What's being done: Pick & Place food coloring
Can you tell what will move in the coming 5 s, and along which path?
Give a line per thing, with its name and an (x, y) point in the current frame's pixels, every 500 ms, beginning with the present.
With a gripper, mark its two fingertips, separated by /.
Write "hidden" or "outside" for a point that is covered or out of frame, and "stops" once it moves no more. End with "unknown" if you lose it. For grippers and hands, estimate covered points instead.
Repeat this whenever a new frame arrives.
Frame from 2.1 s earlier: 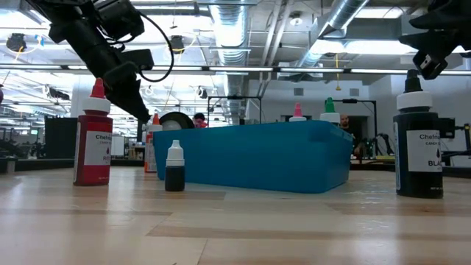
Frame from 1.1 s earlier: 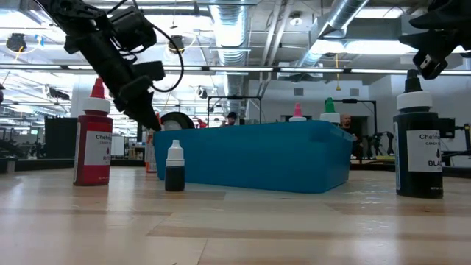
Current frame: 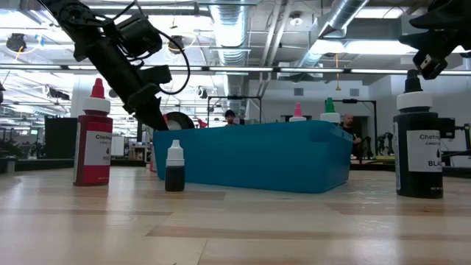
orange food coloring bottle: (161, 145) (164, 142) (175, 114) (195, 64) (210, 38) (224, 58) (238, 77) (253, 96) (264, 112) (269, 127) (272, 139)
robot's left gripper: (164, 134)/(166, 135) (163, 134)/(165, 135) (179, 103)/(181, 103) (202, 43)/(204, 39) (208, 24)/(210, 17) (216, 14)/(217, 6) (238, 53)/(240, 47) (257, 80)/(258, 75) (265, 99)/(267, 95) (273, 109)/(275, 106) (278, 124)/(280, 123)
robot's right gripper: (408, 28)/(400, 41) (408, 28)/(400, 41) (408, 28)/(400, 41) (408, 31)/(400, 43) (408, 31)/(400, 44) (409, 34)/(400, 46) (410, 38)/(400, 46) stops

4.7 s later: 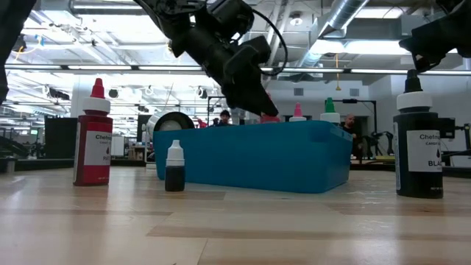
orange food coloring bottle: (271, 133) (273, 144) (274, 144) (274, 144) (274, 144) (273, 144) stops
robot's left gripper: (274, 116)/(275, 114) (278, 128)/(280, 127) (277, 128)/(280, 127) (277, 128)/(279, 127) (276, 128)/(279, 128) (278, 126)/(281, 126) (276, 125)/(281, 126) (276, 113)/(281, 112) (254, 67)/(258, 60) (208, 61)/(208, 52) (171, 49)/(171, 38)

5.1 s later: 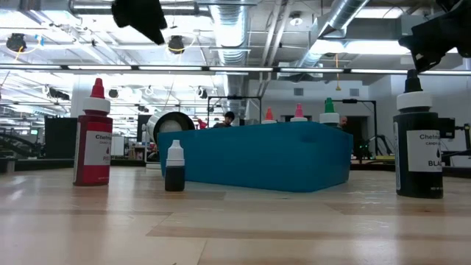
robot's left gripper: (164, 42)/(165, 28) (127, 2)/outside outside (71, 35)/(60, 5) (70, 77)/(64, 59) (94, 100)/(93, 87) (102, 113)/(101, 103) (109, 117)/(109, 109) (111, 120)/(112, 113) stops

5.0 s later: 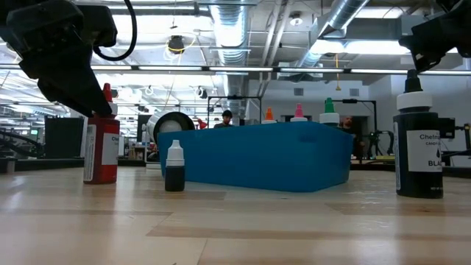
red food coloring bottle: (102, 138) (102, 138) (105, 137) (112, 113) (132, 55) (156, 11) (179, 28) (202, 45) (209, 57) (218, 52) (228, 83)
robot's left gripper: (110, 121)/(111, 113) (110, 120)/(112, 114) (113, 116)/(115, 111) (117, 99)/(119, 91) (145, 23)/(147, 6) outside (179, 15)/(182, 2) (202, 31)/(206, 22) (209, 41)/(213, 36) (214, 38)/(219, 32) (232, 75)/(237, 72)

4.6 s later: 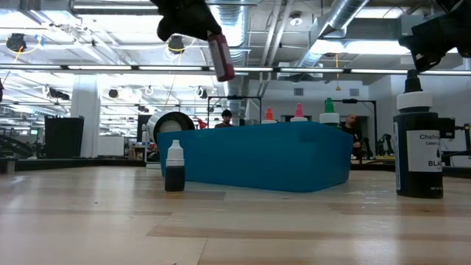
orange food coloring bottle: (269, 144) (269, 144) (269, 144) (269, 144) (270, 144) (272, 144) (272, 144) (274, 144) (279, 144) stops
red food coloring bottle: (219, 52) (230, 91) (241, 130) (251, 137) (253, 137) (255, 137) (255, 137) (255, 139) (255, 144) stops
robot's left gripper: (217, 39)/(221, 33) (235, 82)/(240, 81) (239, 122)/(243, 124) (249, 117)/(253, 118) (251, 118)/(256, 118) (253, 118)/(257, 117) (253, 118)/(257, 117) (253, 128)/(258, 128) (248, 132)/(258, 133) (237, 117)/(246, 118) (224, 78)/(232, 68)

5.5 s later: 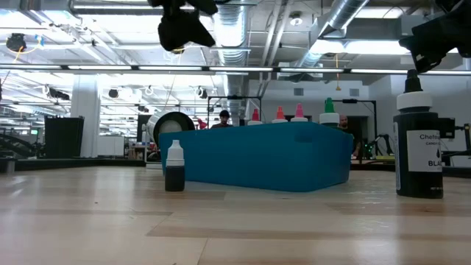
robot's left gripper: (215, 43)/(217, 15) (214, 39)/(214, 10) (193, 41)/(190, 11) (150, 45)/(143, 18) (129, 49)/(118, 22) (121, 47)/(108, 20) (116, 53)/(104, 26) stops
robot's right gripper: (410, 36)/(400, 44) (410, 35)/(400, 45) (405, 28)/(397, 40) outside/(393, 4) outside outside outside outside/(386, 5) (409, 42)/(404, 55) stops

